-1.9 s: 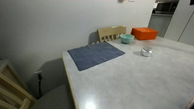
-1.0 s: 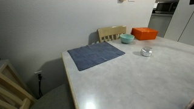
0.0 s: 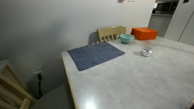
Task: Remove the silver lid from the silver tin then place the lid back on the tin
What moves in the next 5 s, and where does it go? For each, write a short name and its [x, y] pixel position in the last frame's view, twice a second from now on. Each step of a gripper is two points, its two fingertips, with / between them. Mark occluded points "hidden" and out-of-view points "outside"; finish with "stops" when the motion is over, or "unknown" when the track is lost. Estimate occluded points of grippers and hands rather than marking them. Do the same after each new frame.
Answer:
gripper: [184, 3]/outside [185, 6]/[169, 5] [175, 22]/[161, 24] [172, 35]/[158, 36] [168, 41]/[156, 42] [167, 42]/[154, 43] [156, 44]/[145, 43] [154, 47]/[143, 47] [152, 49]/[141, 48] [152, 48]/[141, 48] [150, 49]/[142, 49]

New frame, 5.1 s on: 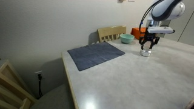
silver lid: [146, 49] [147, 49] [146, 49] [143, 53] [141, 58] [141, 62] stops
gripper: [150, 49]/[142, 49] [151, 48]/[143, 49] [150, 47]/[142, 48] [148, 47]/[139, 48] [146, 60]/[138, 61] [145, 61]/[138, 62] [143, 59]/[136, 61] [144, 58]/[136, 61] [144, 58]/[135, 60] [143, 57]/[134, 60] [141, 57]/[132, 60]

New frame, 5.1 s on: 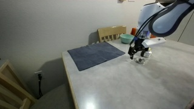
silver lid: [140, 61] [140, 61] [140, 61] [140, 61] [140, 61] [140, 61] [140, 61] [141, 61] [142, 61] [139, 61] [137, 55]
gripper: [141, 56]/[132, 59] [144, 53]/[133, 54] [147, 52]/[135, 54] [149, 57]/[137, 57] [150, 63]/[139, 64] [148, 61]/[138, 63] [146, 59]/[137, 61] [146, 60]/[137, 62] [145, 60]/[138, 61] [143, 61]/[137, 63] [139, 54]/[132, 56]

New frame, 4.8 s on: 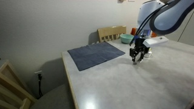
silver lid: [137, 61] [137, 47] [145, 36] [153, 39] [150, 42] [150, 44] [152, 46] [149, 47] [148, 45] [148, 47] [148, 48]
gripper: [141, 59]/[134, 61] [140, 46]/[132, 47] [149, 36]/[140, 36] [158, 39]/[149, 38] [153, 44]/[145, 43] [154, 43]/[146, 41] [157, 46]/[148, 45] [153, 48]/[145, 46] [152, 46]/[143, 45] [152, 49]/[144, 48] [152, 49]/[144, 48]

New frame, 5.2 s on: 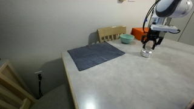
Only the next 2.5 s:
gripper: [152, 49]/[144, 48] [153, 48]/[145, 48] [153, 49]/[145, 48] [153, 49]/[144, 48] [155, 51]/[143, 51] [151, 49]/[139, 48]

